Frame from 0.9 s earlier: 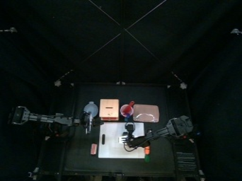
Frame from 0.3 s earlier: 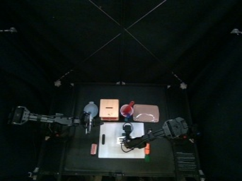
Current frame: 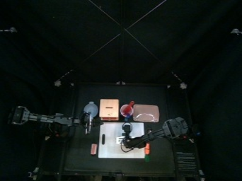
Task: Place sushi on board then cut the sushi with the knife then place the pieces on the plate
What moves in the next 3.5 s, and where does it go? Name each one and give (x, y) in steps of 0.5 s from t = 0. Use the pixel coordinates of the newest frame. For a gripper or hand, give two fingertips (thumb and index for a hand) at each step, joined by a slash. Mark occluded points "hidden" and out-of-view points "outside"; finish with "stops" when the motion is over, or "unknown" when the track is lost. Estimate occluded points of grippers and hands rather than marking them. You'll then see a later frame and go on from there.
left gripper: (103, 123)/(103, 124) (103, 123)/(103, 124) (102, 122)/(102, 124) (102, 120)/(102, 121) (102, 118)/(102, 119) (102, 116)/(102, 117) stops
right gripper: (121, 142)/(121, 137) (121, 142)/(121, 136) (125, 142)/(123, 137) (128, 130)/(126, 125) (132, 117)/(129, 114) (135, 105)/(132, 102) (133, 105)/(129, 103) (132, 105)/(128, 104)
human hand: outside outside outside outside outside (155, 180)/(157, 177) (153, 179)/(152, 176) (152, 180)/(150, 176)

